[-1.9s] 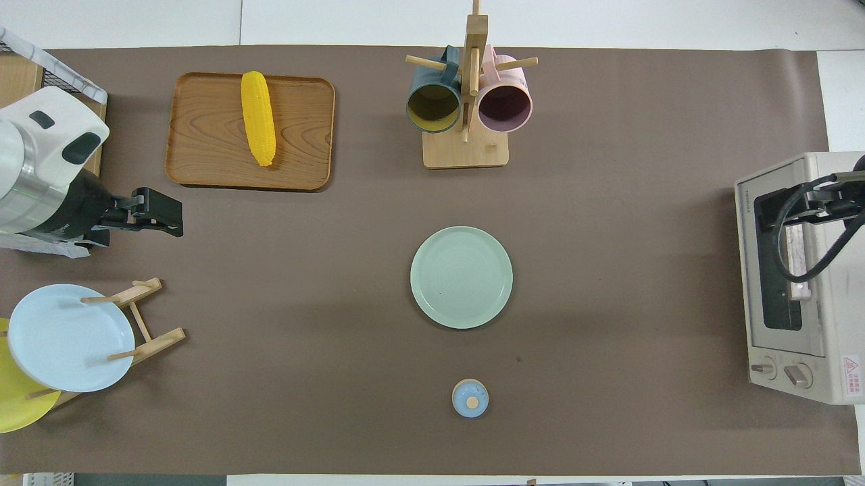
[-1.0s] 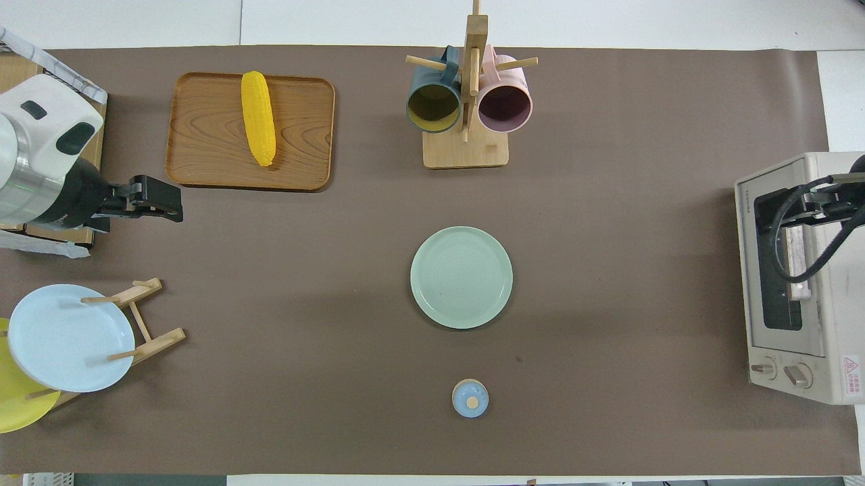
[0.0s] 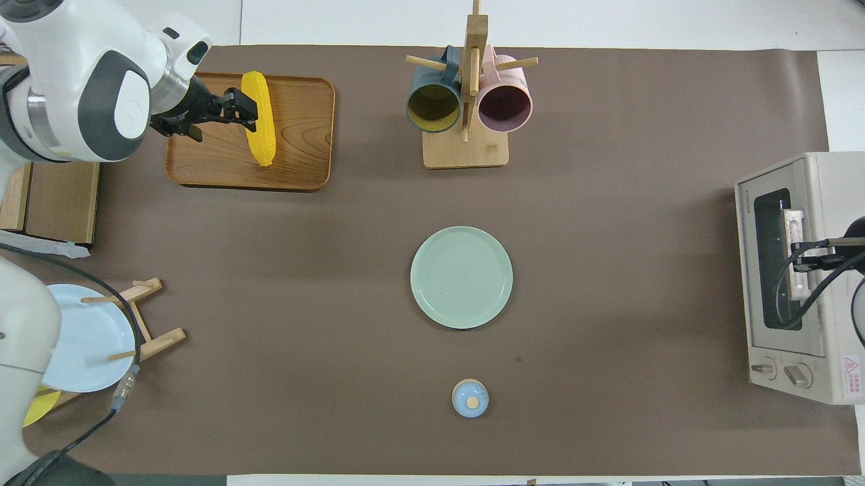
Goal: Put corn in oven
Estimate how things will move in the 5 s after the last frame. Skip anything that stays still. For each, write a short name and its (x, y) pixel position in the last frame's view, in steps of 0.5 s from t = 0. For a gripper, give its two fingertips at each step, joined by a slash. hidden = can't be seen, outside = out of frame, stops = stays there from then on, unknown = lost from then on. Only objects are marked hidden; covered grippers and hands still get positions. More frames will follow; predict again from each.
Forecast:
yellow corn cob: (258, 119) (258, 119) (256, 119) (254, 117) (261, 135) (365, 236) (437, 288) (452, 287) stops
toaster oven glass door: (780, 258) (780, 258) (780, 258) (777, 258) (738, 259) (710, 262) (702, 263) stops
robot's left gripper: (247, 120)/(197, 130) (274, 115)/(229, 122) (271, 116)/(231, 121) (265, 116)/(239, 119) (268, 129)/(238, 134) (377, 231)/(347, 237) (454, 288)/(425, 292) (467, 283)/(440, 287) (475, 280)/(437, 285) (455, 267)/(403, 276) (293, 209)/(234, 221)
robot's right gripper: (800, 263)/(800, 263) (804, 270)/(803, 270) (810, 273)/(809, 273) (805, 277)/(805, 277) (712, 269)/(711, 269) (655, 265)/(655, 265) (633, 260)/(633, 260) (628, 247)/(616, 249) (669, 239)/(627, 241) (712, 227)/(654, 231) (684, 212)/(623, 218)

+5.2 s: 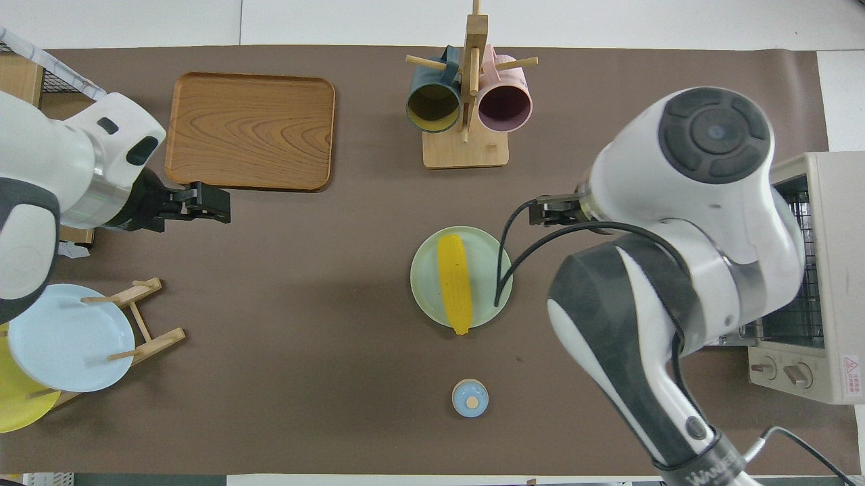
robot's left gripper: (220, 210)/(159, 220) (155, 241)/(86, 248) (157, 230)/(86, 236) (166, 225)/(96, 231) (168, 218)/(99, 224) (174, 219)/(105, 223) (169, 218)/(99, 223) (165, 219)/(95, 224) stops
robot's right gripper: (613, 215)/(550, 218) (466, 241)/(408, 242) (421, 252)/(371, 254) (422, 269)/(389, 271) (427, 282)/(403, 283) (418, 283)/(412, 283) (421, 278)/(419, 279) (480, 247)/(479, 248) (622, 238)/(620, 238) (717, 237)/(715, 237) (729, 243)/(728, 243)

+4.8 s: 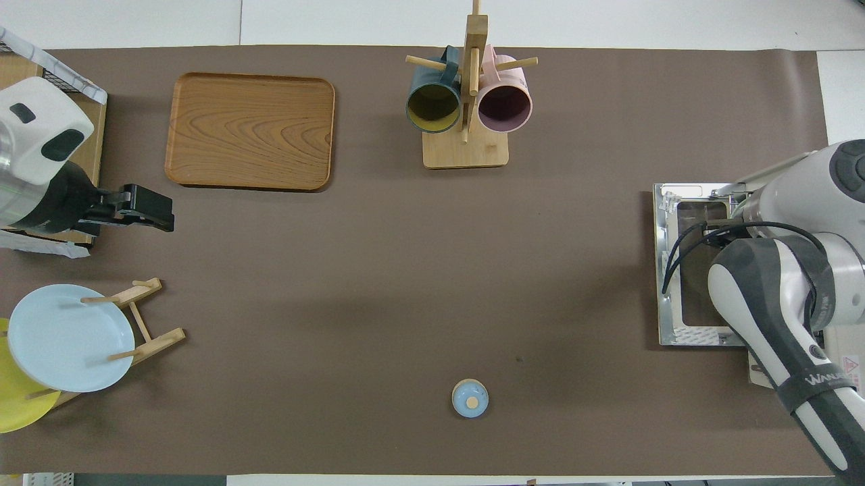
toaster oven glass door: (701, 263) (701, 263) (701, 263) (701, 263) (701, 263) (701, 263) (701, 263) (701, 263) (705, 262) (737, 258) (769, 258)
robot's right gripper: (727, 242)/(726, 242) (729, 248)/(727, 248) (738, 252)/(718, 252) (735, 244)/(702, 243) (667, 247)/(667, 247) (642, 258)/(642, 258) (639, 259)/(638, 259) (647, 261)/(647, 261) (652, 260)/(652, 260) (700, 243)/(700, 243) (793, 235)/(789, 236)

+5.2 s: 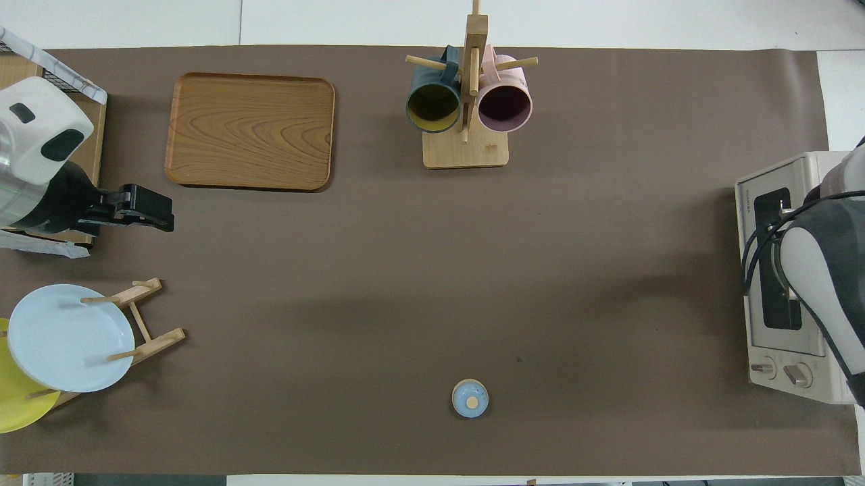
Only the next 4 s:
robot's right gripper: (794, 234)/(782, 237) (776, 219)/(749, 223) (771, 202)/(729, 207) (860, 233)/(783, 236) (836, 233)/(760, 237) (846, 234)/(772, 231) (856, 227)/(781, 223) stops

